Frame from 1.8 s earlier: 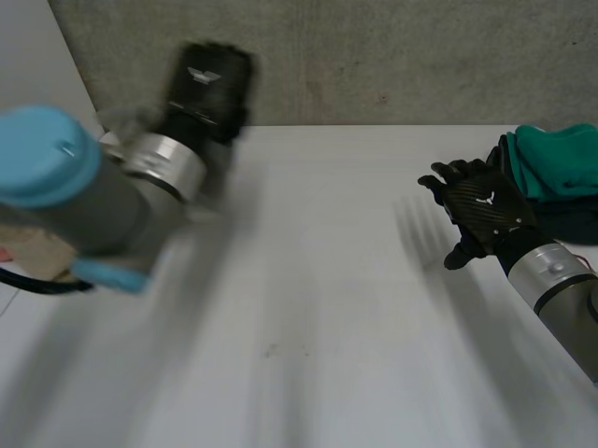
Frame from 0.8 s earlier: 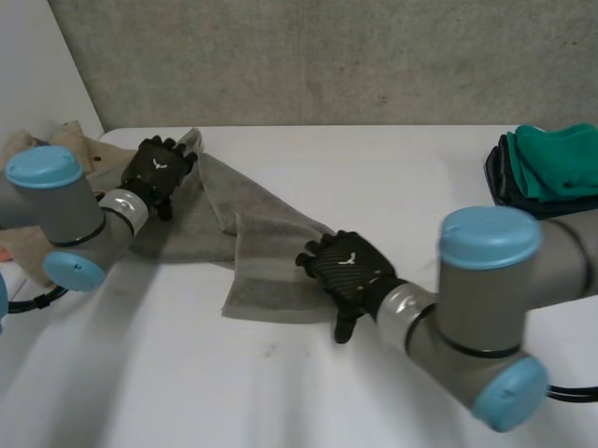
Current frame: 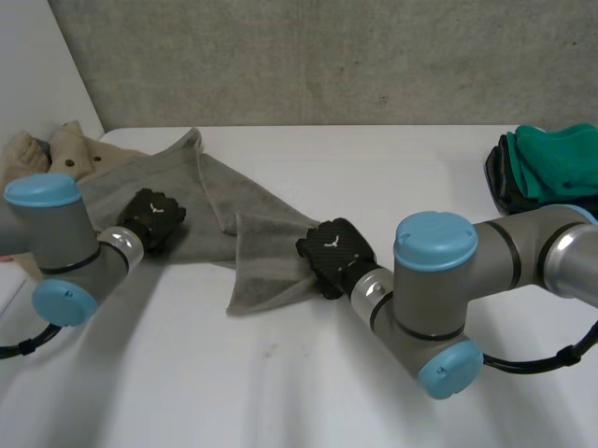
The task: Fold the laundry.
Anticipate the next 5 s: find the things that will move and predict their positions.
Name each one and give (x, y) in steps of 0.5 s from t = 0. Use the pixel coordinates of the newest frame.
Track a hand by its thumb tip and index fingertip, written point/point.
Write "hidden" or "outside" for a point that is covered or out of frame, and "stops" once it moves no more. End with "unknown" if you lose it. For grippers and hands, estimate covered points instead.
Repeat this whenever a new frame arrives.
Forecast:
grey towel: (203, 219) (241, 231) (244, 234) (260, 282) (261, 316) (260, 322) (260, 322) (277, 225) (294, 129) (311, 68) (321, 148)
left robot hand: (163, 246)/(179, 224) (157, 292)/(189, 235) (146, 261)/(168, 225) (207, 372)/(242, 334) (168, 295)/(195, 227) (163, 268)/(188, 211) (175, 266)/(199, 233) (158, 203)/(177, 171) (141, 140)/(154, 108) (133, 101)/(143, 68) (163, 156)/(177, 120)
right robot hand: (326, 292)/(305, 259) (422, 233)/(409, 208) (425, 241)/(410, 214) (445, 219)/(433, 189) (440, 225)/(431, 199) (433, 251)/(418, 207) (427, 279)/(405, 212) (449, 213)/(431, 161) (470, 148)/(457, 111) (486, 114)/(474, 86) (476, 210)/(457, 166)

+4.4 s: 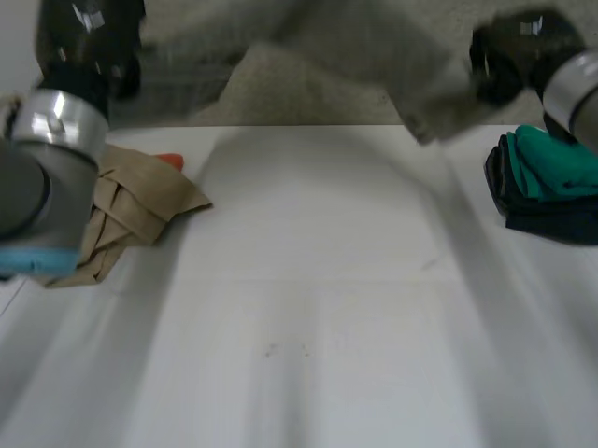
grey towel: (308, 51) (319, 132) (330, 213) (335, 241) (336, 235) (335, 231) (339, 247) (343, 213) (336, 143) (336, 198) (338, 238)
left robot hand: (127, 90)/(136, 58) (157, 145)/(170, 110) (187, 200)/(203, 161) (197, 220)/(214, 180) (193, 215)/(209, 176) (192, 213)/(208, 174) (180, 253)/(199, 216) (160, 209)/(176, 178) (168, 109)/(177, 80) (191, 217)/(205, 181) (195, 254)/(214, 212)
right robot hand: (488, 95)/(477, 70) (478, 191)/(460, 150) (467, 287)/(443, 230) (463, 319)/(436, 260) (456, 295)/(433, 246) (450, 273)/(432, 239) (488, 281)/(467, 257) (542, 214)/(520, 185) (509, 115)/(496, 85) (467, 230)/(451, 202) (461, 296)/(441, 266)

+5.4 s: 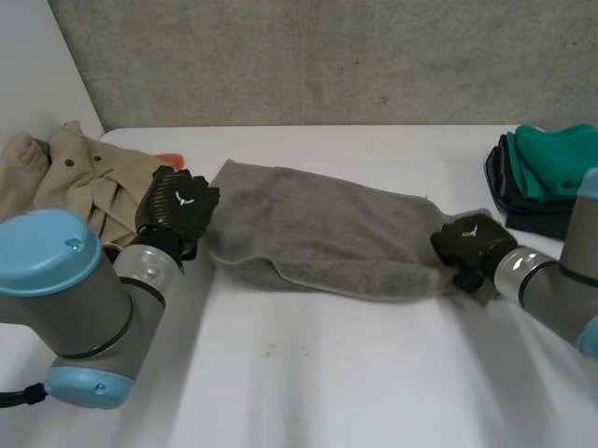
grey towel: (338, 238) (347, 247) (346, 250) (338, 247) (342, 253) (342, 253) (335, 252) (327, 252) (350, 271) (350, 246) (344, 250)
left robot hand: (192, 254)/(211, 212) (192, 223)/(207, 191) (194, 228)/(210, 194) (196, 258)/(217, 213) (203, 274)/(225, 231) (202, 271)/(224, 228) (184, 287)/(207, 245) (165, 303)/(190, 263) (185, 271)/(201, 247) (230, 203)/(241, 179) (175, 237)/(194, 179)
right robot hand: (462, 283)/(442, 259) (482, 226)/(465, 205) (483, 233)/(465, 215) (470, 283)/(451, 268) (507, 295)/(491, 255) (499, 328)/(469, 278) (506, 299)/(485, 263) (513, 270)/(501, 247) (518, 273)/(505, 243) (491, 207)/(479, 178) (500, 275)/(476, 220)

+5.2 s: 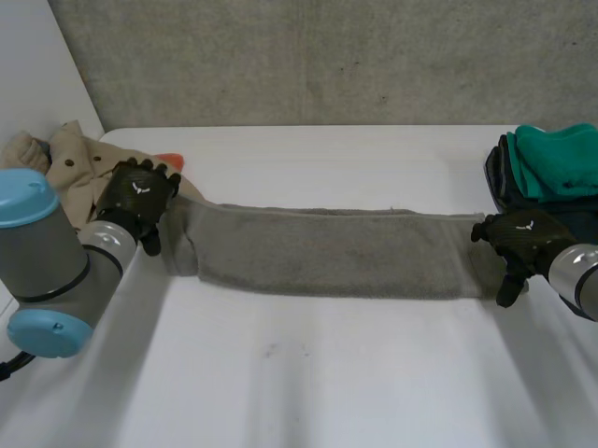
grey towel: (341, 252) (343, 251) (343, 252) (344, 253) (344, 257) (345, 260) (340, 264) (316, 269) (314, 268) (315, 271) (309, 269)
left robot hand: (153, 251)/(176, 179) (164, 263)/(184, 196) (164, 255)/(182, 182) (164, 247)/(180, 168) (196, 253)/(214, 173) (229, 259)/(248, 178) (254, 257)/(274, 174) (251, 221)/(268, 132) (285, 297)/(306, 229) (284, 269)/(310, 196) (297, 257)/(342, 173)
right robot hand: (504, 302)/(475, 237) (509, 287)/(496, 261) (394, 285)/(371, 257) (278, 284)/(246, 252) (325, 265)/(297, 233) (372, 246)/(348, 214) (397, 233)/(376, 191) (335, 243)/(315, 155) (353, 283)/(333, 217) (363, 267)/(335, 195) (342, 306)/(314, 242)

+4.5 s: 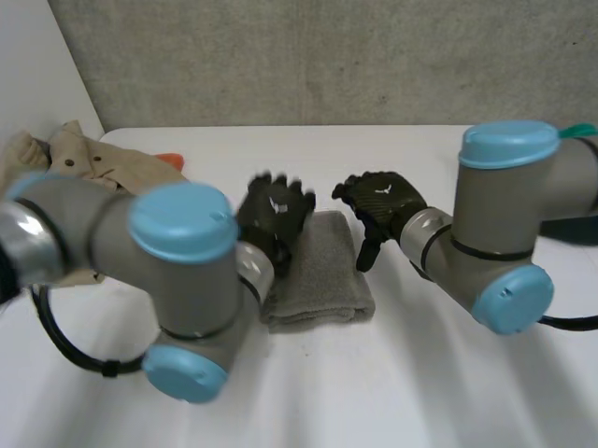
grey towel: (315, 271) (309, 269) (371, 214) (479, 122) (554, 100) (569, 151) stops
tan shorts: (90, 203) (90, 203) (90, 203) (90, 203) (90, 203) (90, 203) (90, 203) (90, 203) (108, 207) (197, 222) (286, 238)
left robot hand: (284, 269)/(310, 196) (297, 257)/(342, 173) (290, 242)/(341, 155) (270, 224)/(318, 139) (261, 217)/(307, 133) (265, 220)/(311, 136) (231, 213)/(271, 136) (142, 199)/(167, 144) (97, 192)/(113, 152) (228, 216)/(256, 168) (360, 240)/(399, 184)
right robot hand: (363, 267)/(335, 195) (342, 306)/(314, 242) (394, 256)/(369, 202) (495, 146)/(474, 102) (567, 120)/(553, 80) (583, 181)/(577, 138) outside outside (439, 218)/(412, 127) (461, 229)/(438, 141) (483, 240)/(463, 155)

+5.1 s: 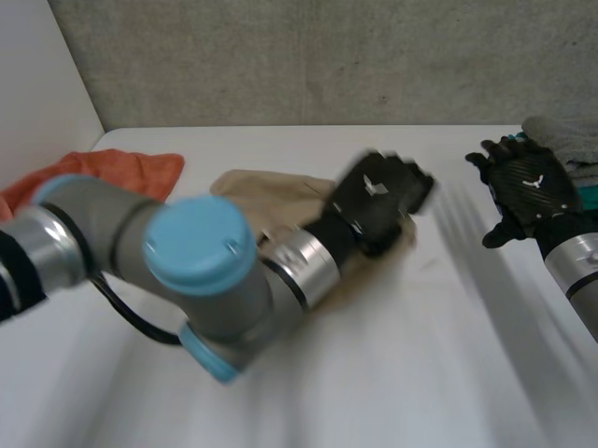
tan shorts: (304, 241) (313, 277) (313, 277) (330, 258) (353, 192) (363, 109) (354, 120) (340, 189) (329, 244) (333, 240) (340, 235)
left robot hand: (386, 245)/(428, 187) (273, 249)/(303, 141) (170, 324)/(179, 273) (234, 298)/(245, 258) (241, 179)/(256, 139) outside outside outside (234, 354)/(269, 300) (236, 319)/(259, 280) (228, 276)/(247, 238)
right robot hand: (488, 243)/(468, 158) (476, 239)/(439, 158) (384, 287)/(315, 231) (381, 245)/(341, 204) (442, 145)/(417, 106) outside outside outside (390, 283)/(376, 252) (398, 298)/(371, 246) (445, 321)/(405, 253)

